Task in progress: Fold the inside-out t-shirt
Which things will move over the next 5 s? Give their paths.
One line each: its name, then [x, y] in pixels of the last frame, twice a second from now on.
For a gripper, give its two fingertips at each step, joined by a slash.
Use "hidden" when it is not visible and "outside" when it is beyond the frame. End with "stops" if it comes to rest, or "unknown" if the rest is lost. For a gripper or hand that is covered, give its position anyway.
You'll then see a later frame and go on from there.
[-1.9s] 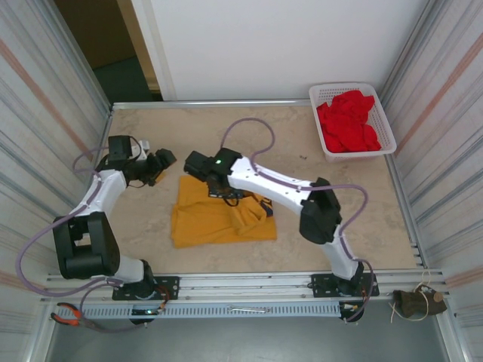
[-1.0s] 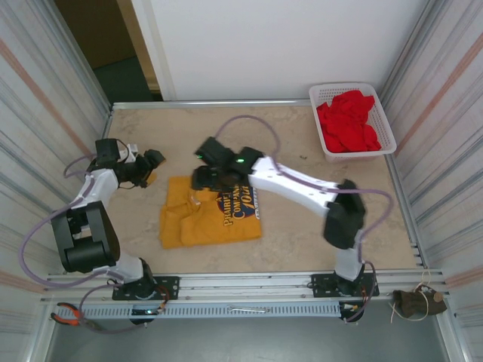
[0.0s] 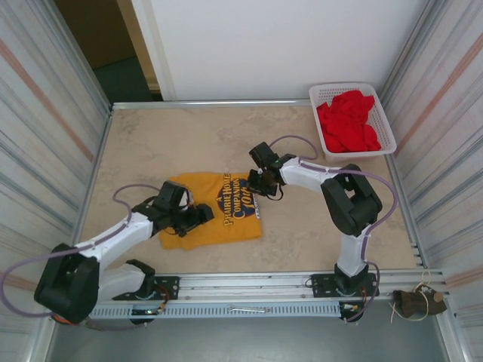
orange t-shirt: [211, 210] [229, 203] [248, 211] [248, 211] [248, 211] [248, 211] [248, 211] [248, 211] [248, 211] [248, 211] [247, 197]
robot's left gripper: [197, 227]/[212, 218] [207, 205]/[223, 198] [219, 168]/[234, 164] [196, 203]/[211, 193] [203, 197]/[213, 190] [209, 188]/[214, 184] [206, 188]/[216, 182] [207, 192]/[214, 187] [207, 191]/[214, 187] [210, 188]/[210, 188] [204, 173]/[204, 173]
robot's right gripper: [251, 190]/[254, 191] [276, 210]/[276, 210] [272, 223]/[284, 229] [276, 170]/[292, 175] [271, 176]/[281, 179] [276, 186]/[280, 188] [272, 175]/[280, 178] [272, 176]/[280, 179] [271, 172]/[281, 175] [276, 170]/[276, 170] [274, 152]/[274, 152]

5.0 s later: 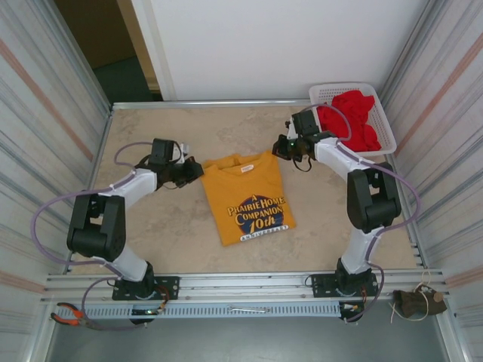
orange t-shirt: [247, 197] [244, 192] [244, 192] [245, 197] [248, 204] [248, 204] [248, 204] [248, 204] [248, 204] [246, 196] [244, 187]
robot's left gripper: [204, 173]/[204, 173] [198, 171]/[206, 166] [219, 175]/[232, 171] [225, 223]/[239, 218] [203, 207]/[218, 200] [197, 183]/[214, 177] [202, 183]/[220, 179] [212, 180]/[226, 178] [214, 180]/[222, 179] [223, 180]/[223, 180] [219, 131]/[219, 131]
robot's right gripper: [274, 152]/[274, 152] [267, 152]/[274, 155] [269, 186]/[277, 188] [271, 216]/[276, 218] [279, 196]/[291, 201] [274, 172]/[291, 177] [267, 172]/[283, 176] [264, 175]/[276, 177] [269, 177]/[271, 178] [271, 177]/[271, 177] [276, 130]/[276, 130]

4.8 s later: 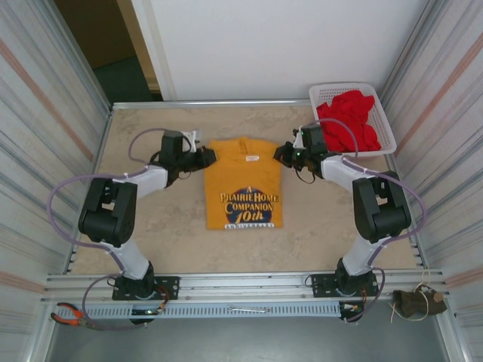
orange t-shirt: [244, 184] [244, 192] [244, 199] stops
robot's left gripper: [217, 156]/[218, 156] [217, 120]/[218, 120] [215, 198]/[216, 198] [213, 187]/[213, 187] [209, 191]/[216, 191] [215, 182]/[229, 182] [217, 205]/[231, 202] [214, 202]/[229, 199] [214, 188]/[229, 184] [209, 177]/[225, 173] [198, 202]/[215, 196]
robot's right gripper: [274, 155]/[275, 155] [281, 118]/[281, 118] [283, 197]/[283, 197] [279, 185]/[279, 185] [279, 189]/[290, 193] [272, 190]/[275, 190] [275, 208]/[276, 208] [282, 203]/[284, 204] [273, 187]/[274, 188] [273, 181]/[276, 182] [267, 201]/[271, 202]

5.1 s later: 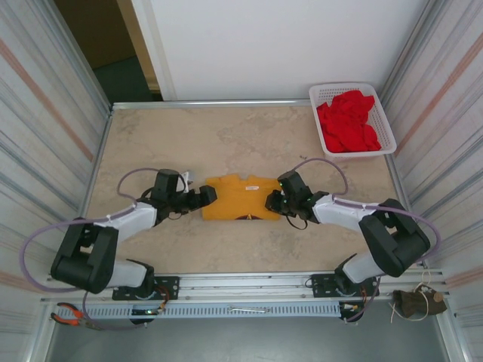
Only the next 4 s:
orange t-shirt: [241, 198] [243, 198] [210, 174] [184, 156] [175, 154] stops
robot's left gripper: [201, 203]/[217, 196] [218, 203]/[226, 199] [193, 162]/[194, 162] [156, 152]/[158, 152] [136, 142]/[158, 137] [138, 132]/[160, 122] [145, 156]/[162, 142] [134, 126]/[156, 116] [137, 179]/[163, 175]
robot's right gripper: [268, 202]/[271, 203] [269, 203]/[272, 204] [274, 175]/[286, 180] [301, 179]/[315, 186] [302, 183]/[321, 193] [299, 181]/[320, 192] [306, 182]/[327, 193] [320, 165]/[345, 177] [334, 178]/[360, 186]

